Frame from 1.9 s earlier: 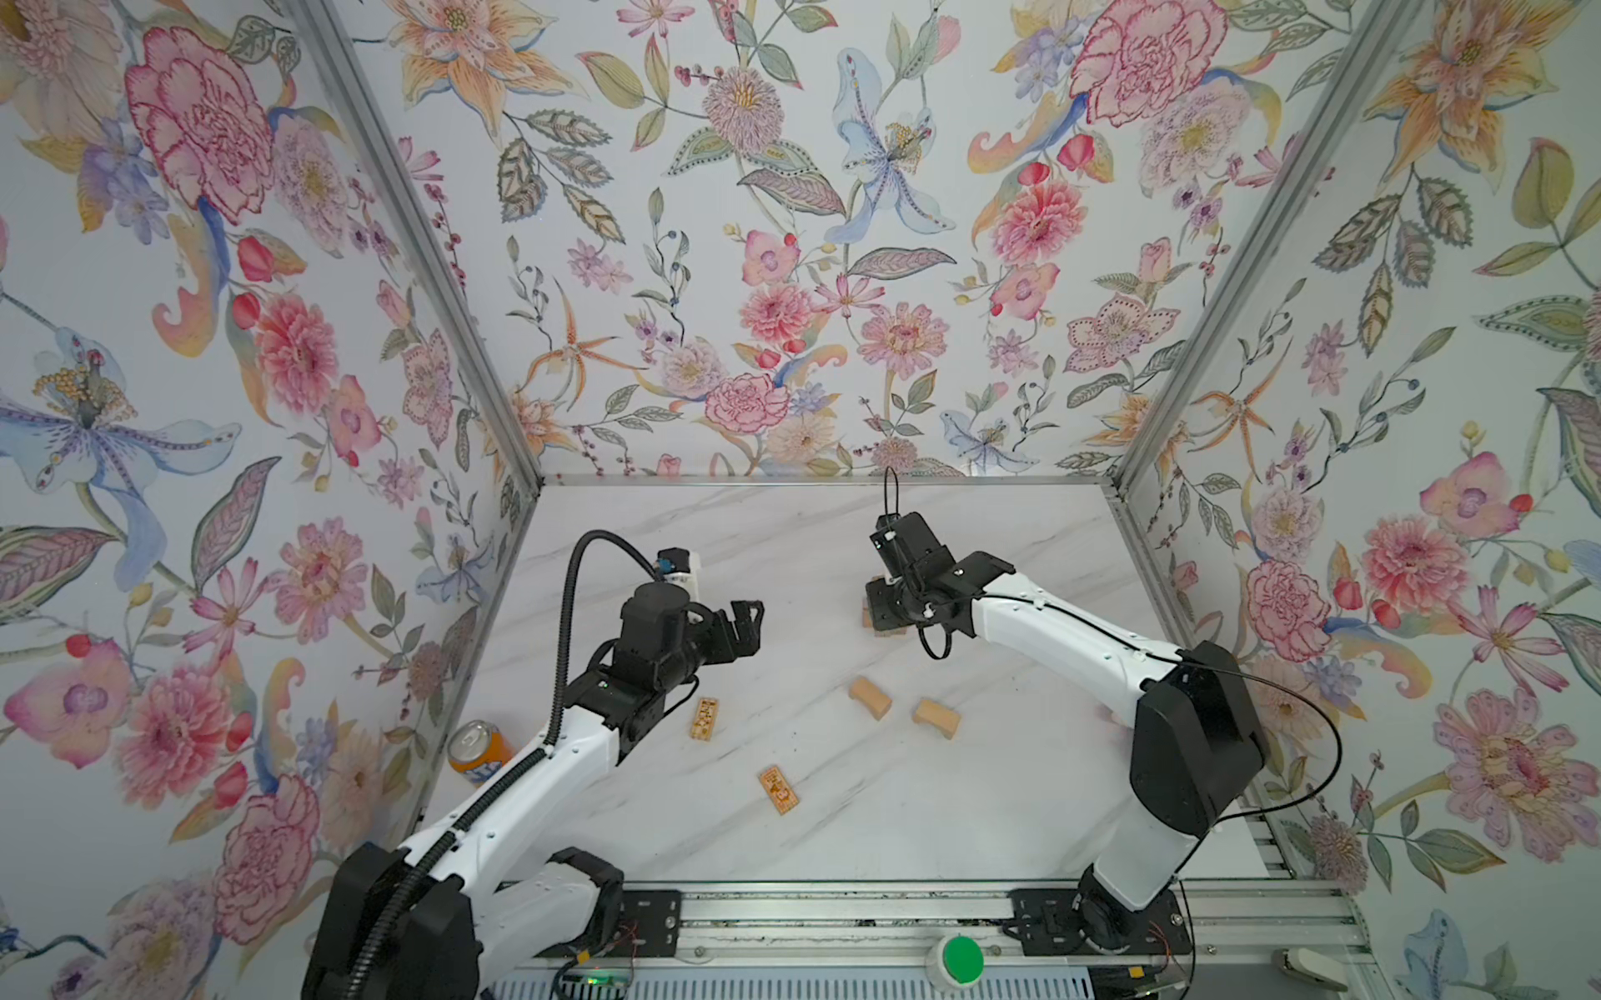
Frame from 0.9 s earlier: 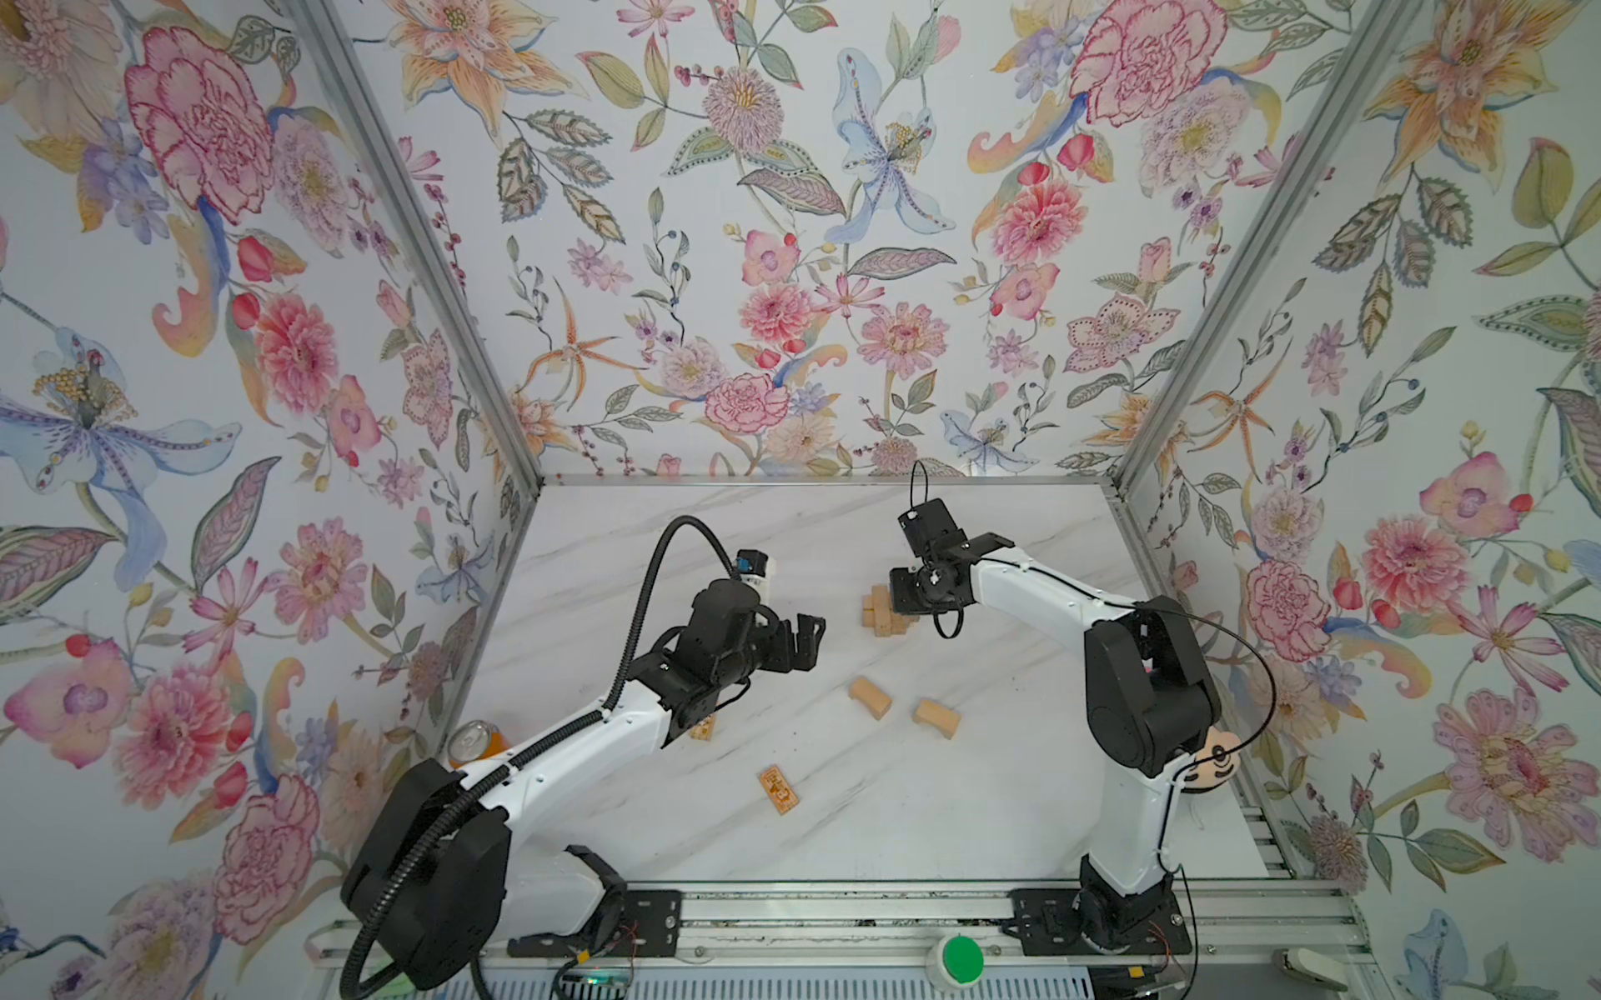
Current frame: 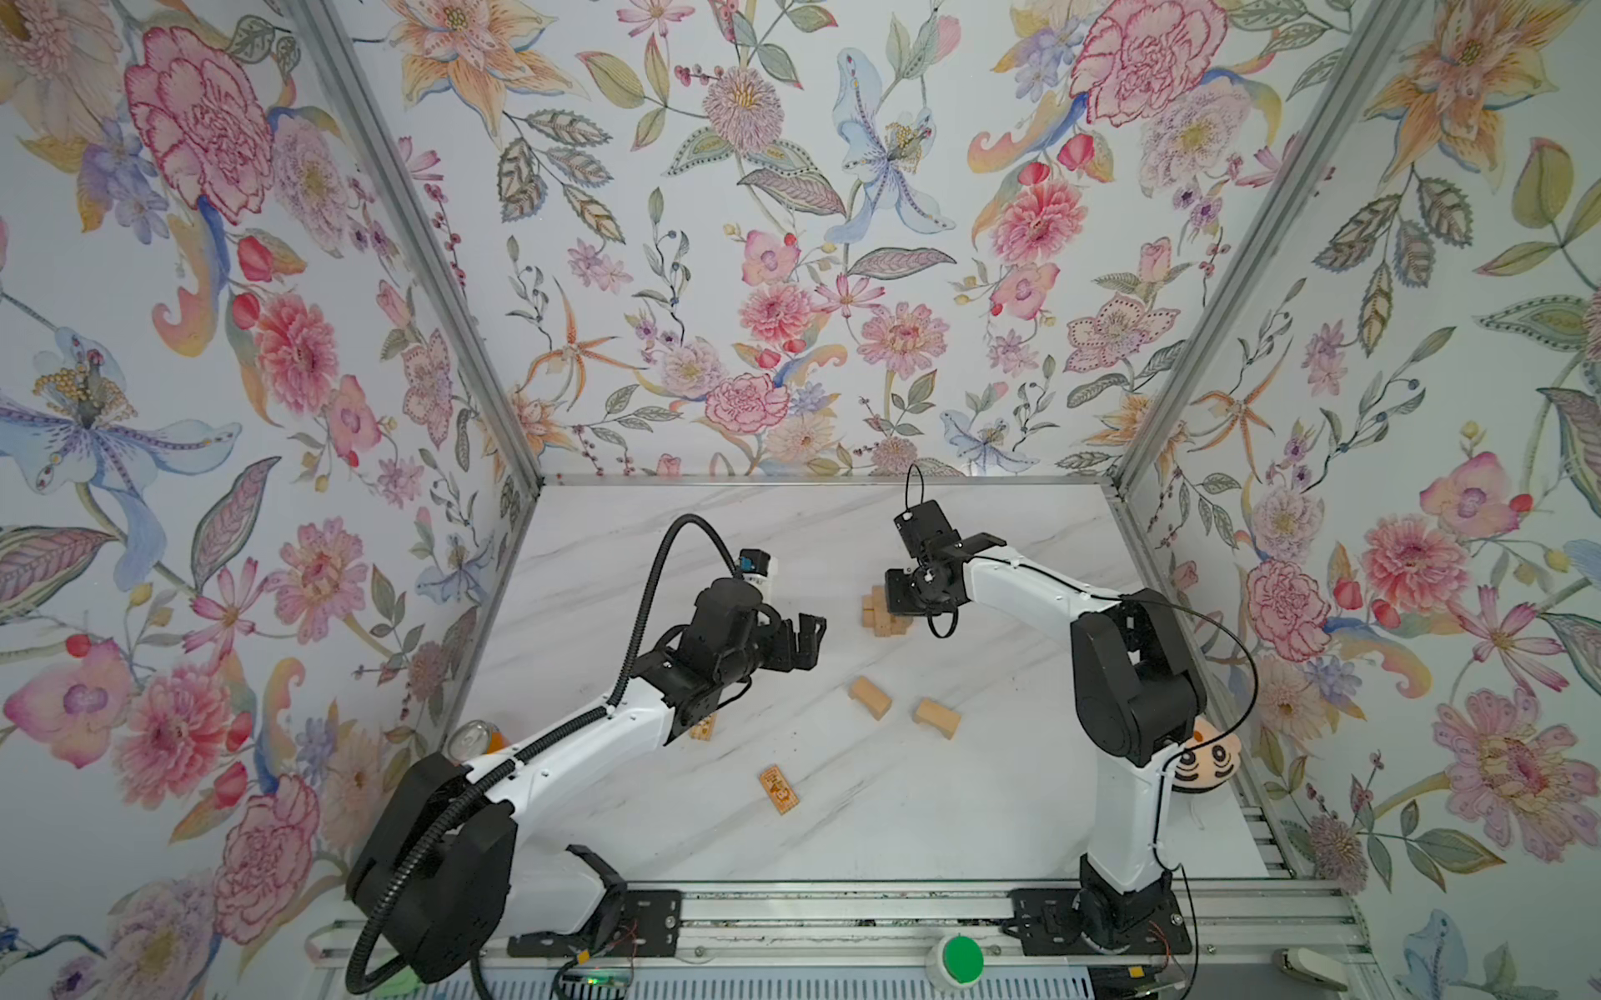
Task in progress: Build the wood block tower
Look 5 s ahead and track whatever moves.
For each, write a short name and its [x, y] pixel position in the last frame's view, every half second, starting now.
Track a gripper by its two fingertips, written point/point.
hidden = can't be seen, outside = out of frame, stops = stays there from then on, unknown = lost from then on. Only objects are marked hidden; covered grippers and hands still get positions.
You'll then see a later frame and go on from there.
left gripper: [825, 623]/[800, 615] [823, 620]/[800, 615] [821, 620]/[798, 615] [833, 634]/[807, 629] [841, 661]/[812, 653] [842, 674]/[812, 664] [840, 674]/[810, 664] [838, 673]/[808, 663] [826, 680]/[795, 672] [811, 690]/[780, 685] [796, 700]/[764, 697]

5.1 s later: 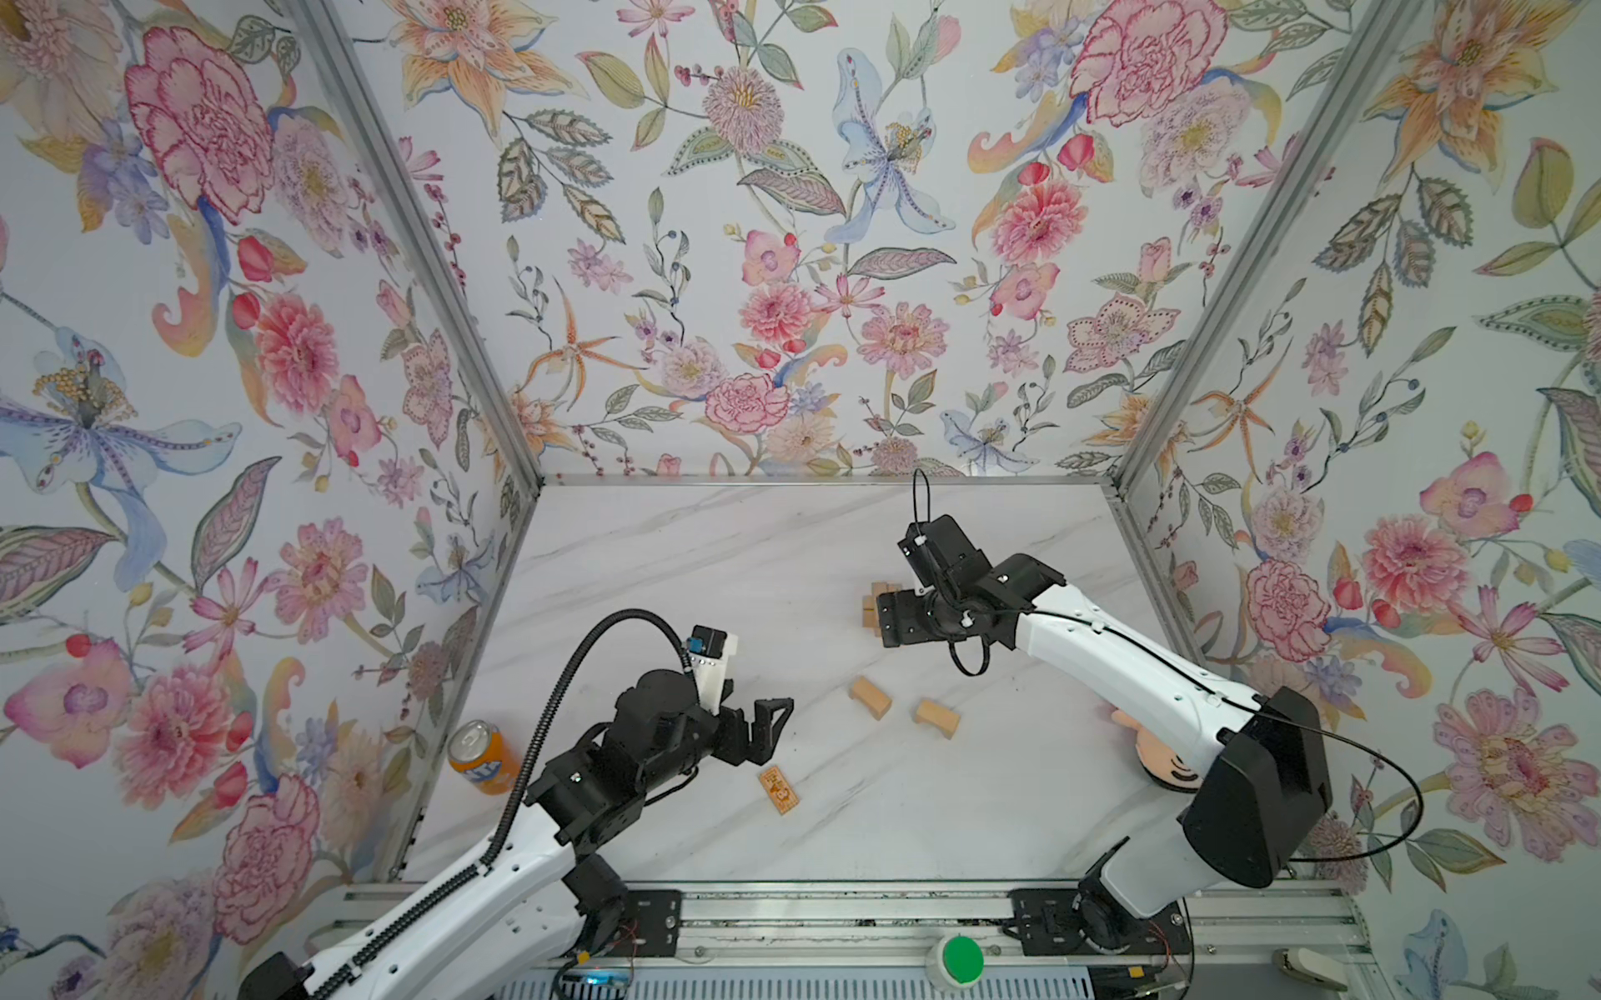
left gripper: [793, 702]/[760, 700] [795, 709]/[765, 704] [804, 696]/[778, 691] [800, 699]/[776, 694] [795, 705]/[772, 700] [793, 709]/[771, 706] [775, 712]/[754, 710] [758, 714]/[737, 712] [756, 709]/[734, 709] stops
right gripper: [886, 645]/[881, 607] [890, 654]/[885, 614] [899, 645]/[894, 605] [896, 652]/[891, 612] [892, 662]/[887, 622] [889, 671]/[884, 631] [883, 684]/[874, 645] [878, 694]/[866, 656] [880, 687]/[868, 650] [879, 672]/[867, 635] [877, 656]/[865, 619]

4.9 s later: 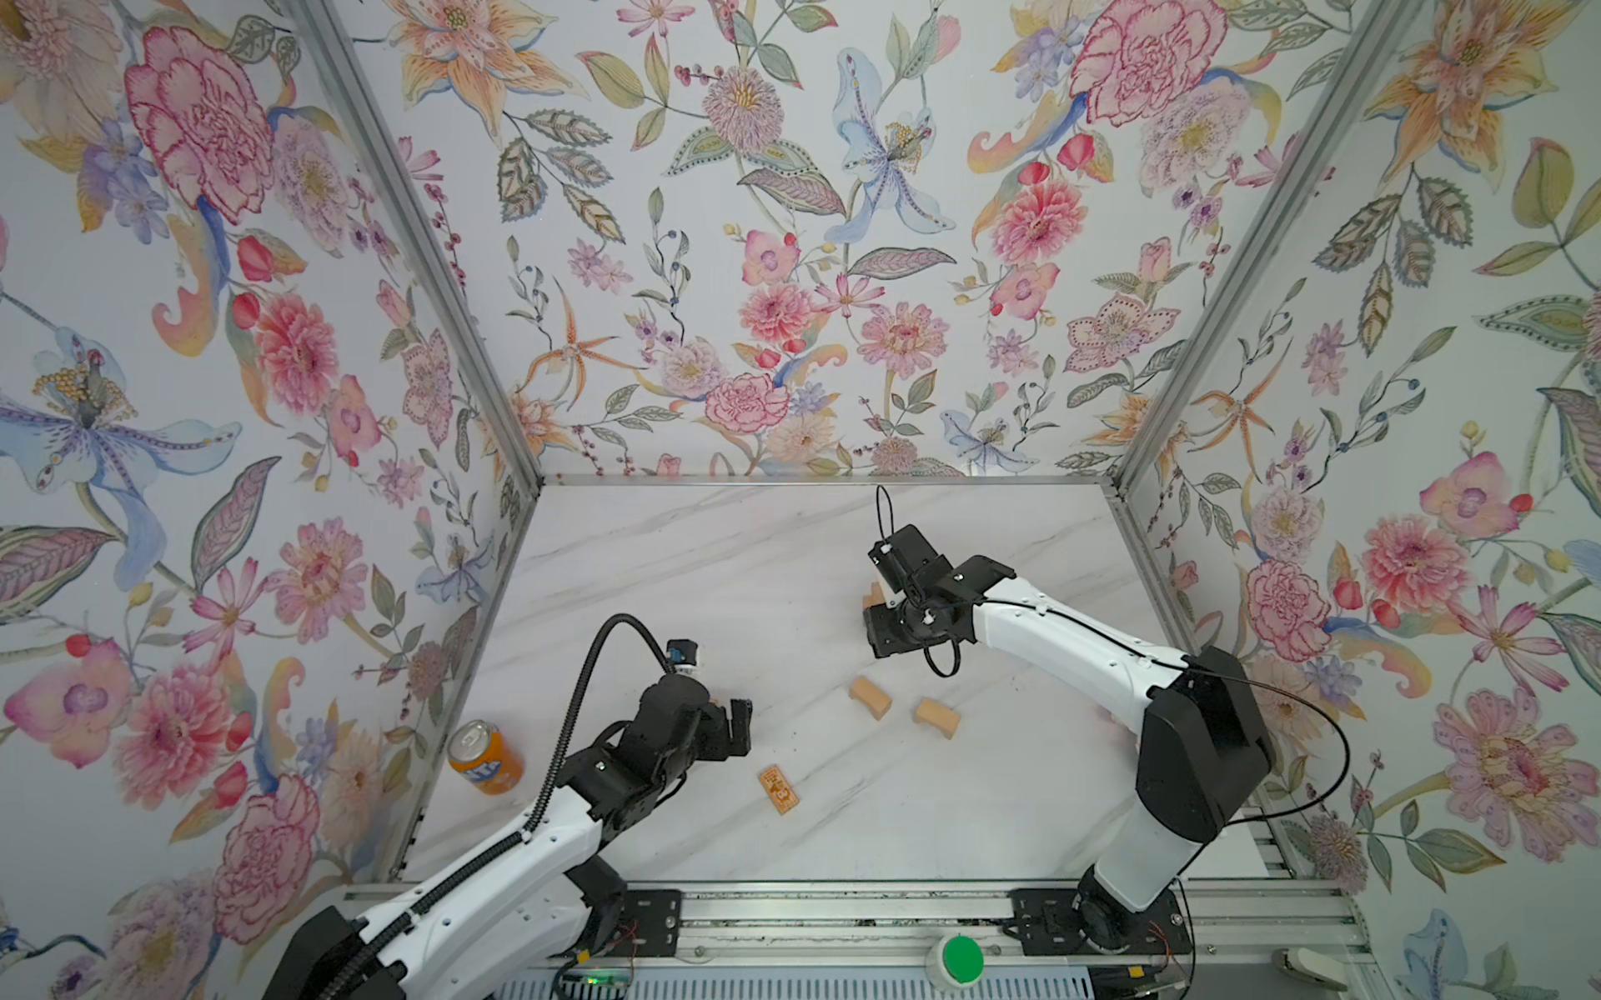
left gripper: [751, 702]/[730, 700] [751, 698]/[730, 696] [748, 691]/[726, 691] [745, 692]/[720, 692] [743, 702]/[718, 702] [740, 707]/[715, 707] [735, 716]/[709, 717] [732, 717]/[705, 719] [725, 705]/[700, 707] [712, 677]/[687, 675] [709, 675]/[684, 674]
right gripper: [878, 657]/[866, 620] [872, 651]/[861, 614] [873, 656]/[861, 619] [873, 665]/[858, 627] [873, 682]/[856, 645] [866, 702]/[848, 665] [835, 765]/[809, 726] [813, 801]/[786, 759] [794, 827]/[766, 786] stops

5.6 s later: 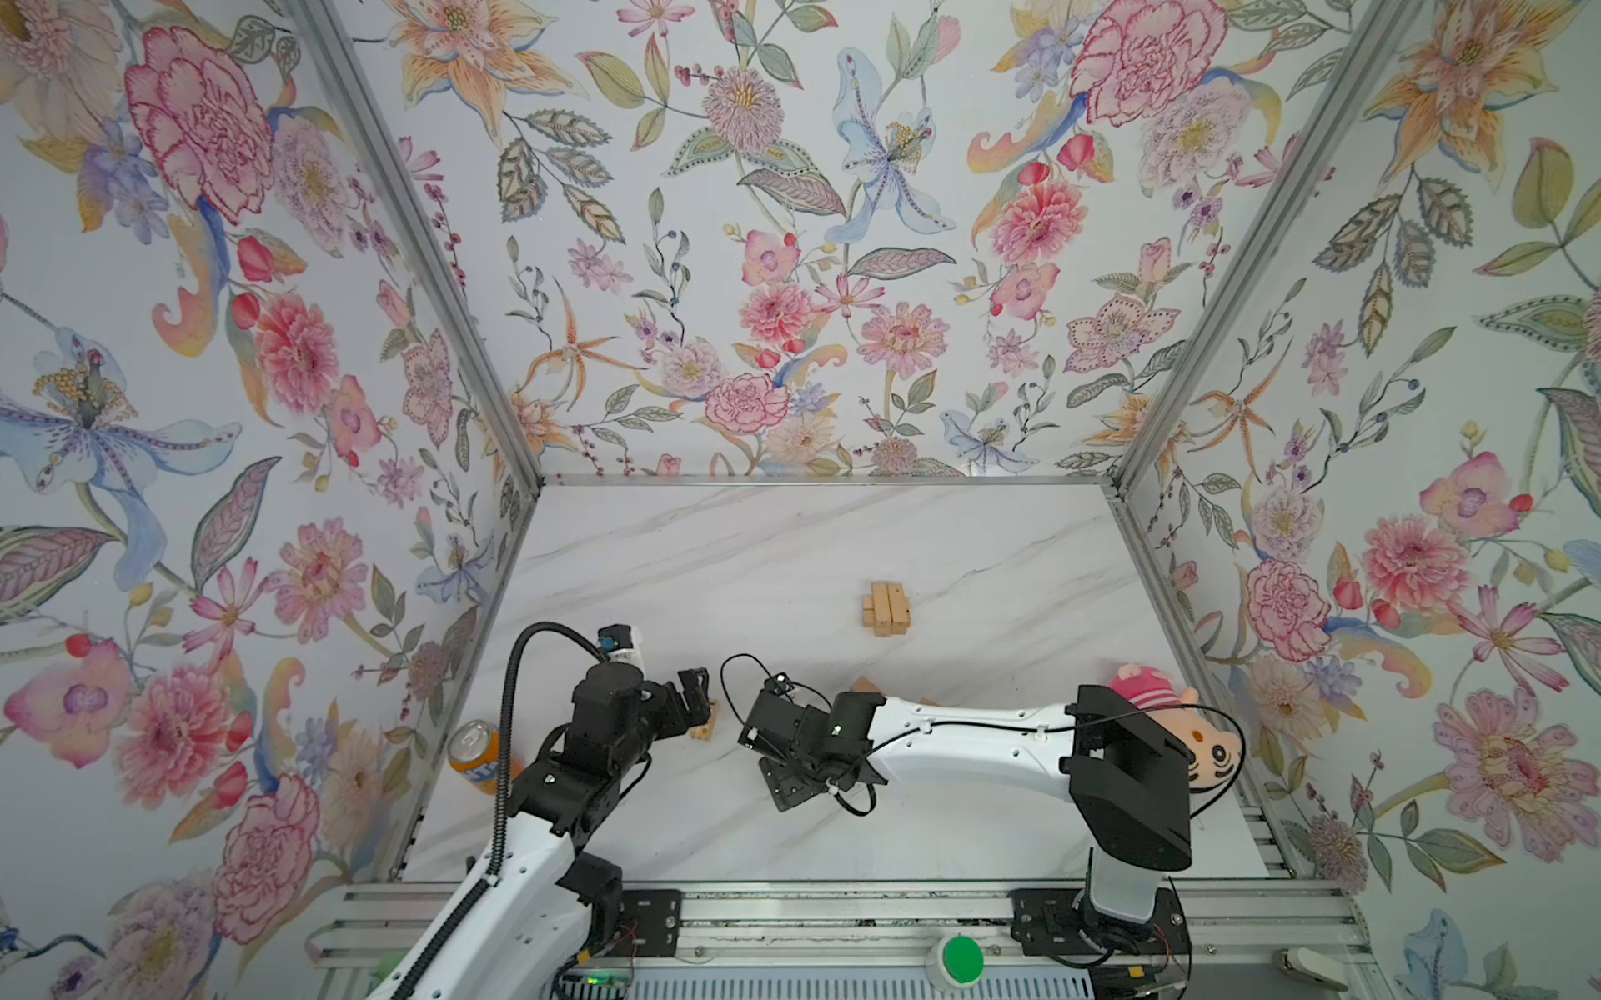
left gripper: [705, 672]/[680, 672] [707, 671]/[680, 674] [708, 670]/[680, 675] [708, 665]/[678, 670] [710, 665]/[678, 670] [712, 665]/[680, 668] [730, 650]/[700, 647] [778, 640]/[751, 632] stops
right gripper: [780, 810]/[763, 770] [770, 805]/[757, 770] [760, 800]/[751, 770] [763, 800]/[756, 772] [765, 797]/[758, 770] [813, 710]/[808, 680] [858, 618]/[856, 590] [870, 605]/[868, 582] stops

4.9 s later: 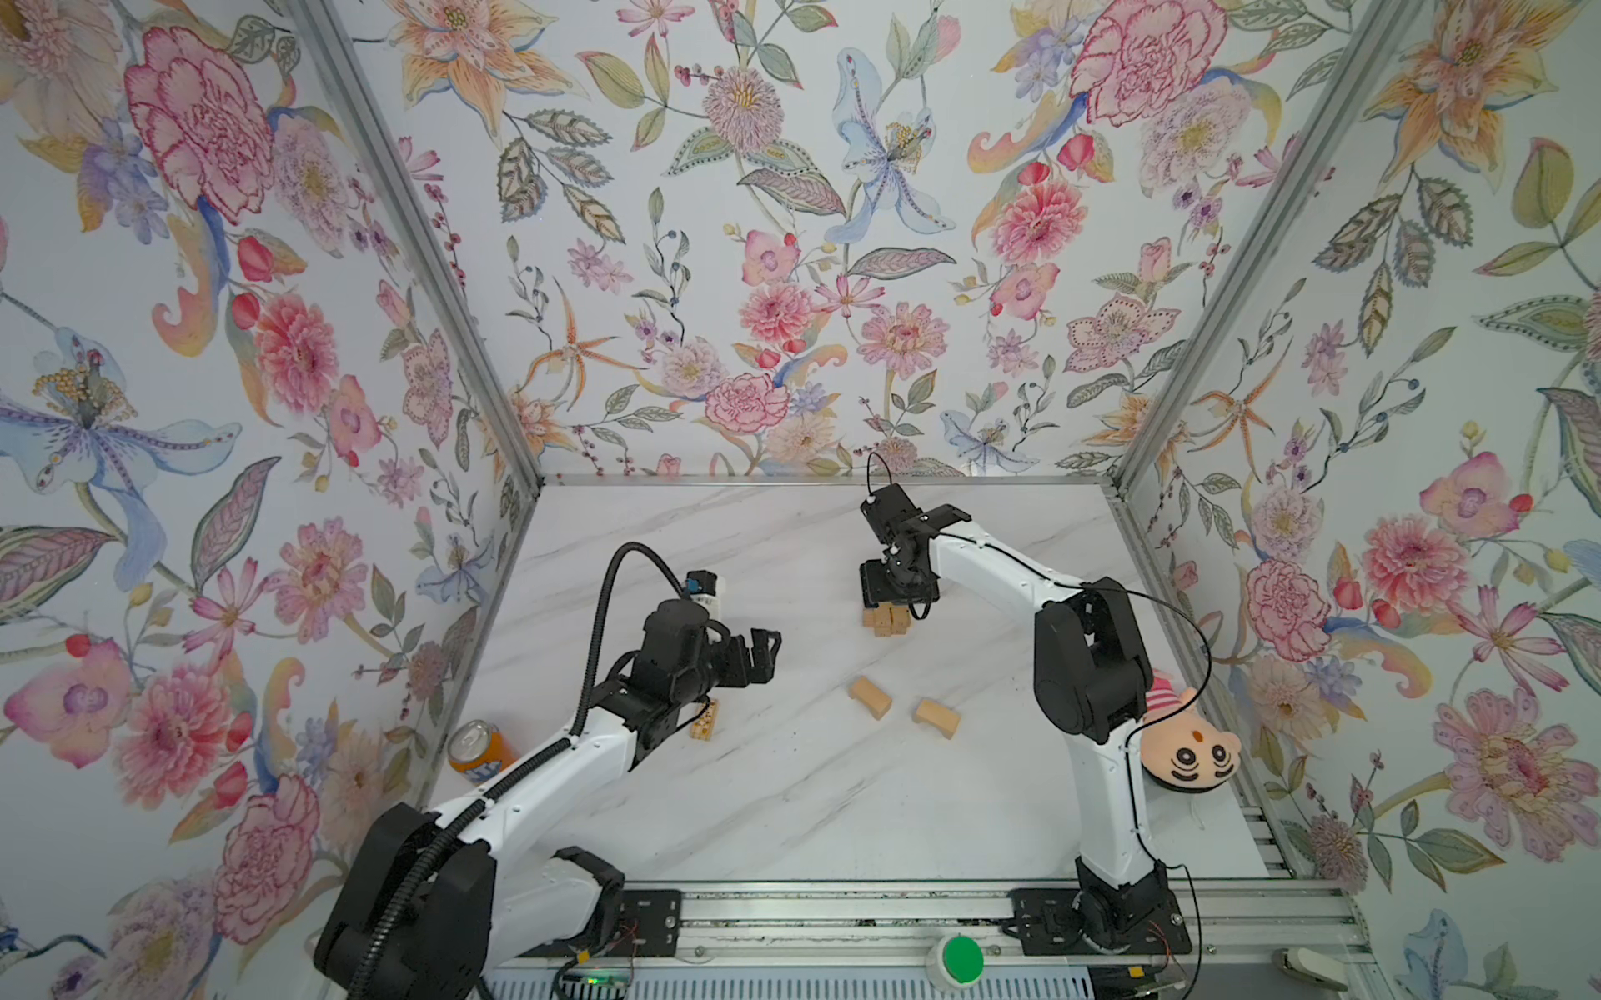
plain wood arch block: [868, 695] [868, 695] [868, 695] [868, 695] [868, 695] [868, 695] [868, 695] [868, 695] [869, 692] [871, 676] [873, 657]
left gripper: [780, 635]/[753, 627] [774, 636]/[749, 630] [759, 652]/[731, 652] [753, 701]/[723, 703] [751, 706]/[723, 707] [751, 707]/[723, 707] [751, 707]/[723, 707] [751, 705]/[722, 707] [751, 704]/[721, 704] [754, 699]/[727, 699] [767, 683]/[740, 681]
right gripper: [868, 607]/[866, 582] [864, 614]/[857, 580] [868, 641]/[855, 604] [868, 699]/[850, 662] [866, 708]/[846, 671] [866, 715]/[846, 676] [869, 717]/[851, 680] [873, 712]/[853, 680] [873, 707]/[854, 677] [874, 691]/[856, 661] [881, 643]/[866, 612]

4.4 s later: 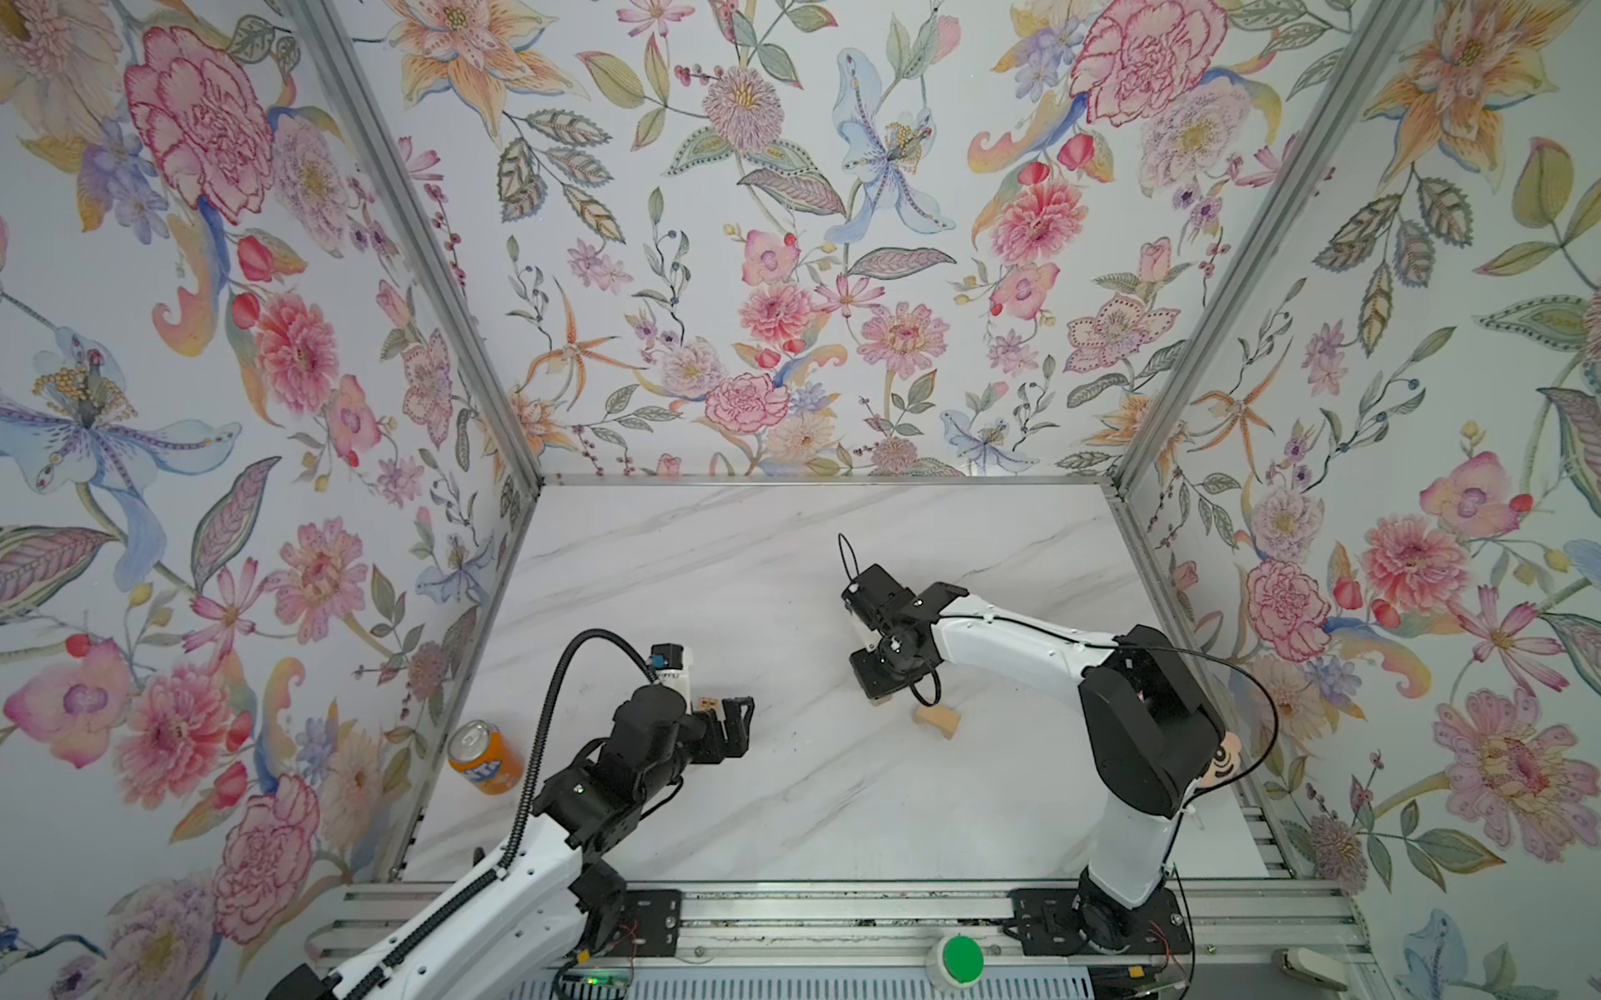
left gripper: [753, 700]/[725, 700] [762, 689]/[735, 688] [782, 664]/[757, 660] [789, 661]/[764, 657] [796, 657]/[771, 655] [810, 655]/[780, 650] stops
right gripper: [873, 697]/[856, 667] [878, 658]/[862, 627] [888, 599]/[878, 567] stops

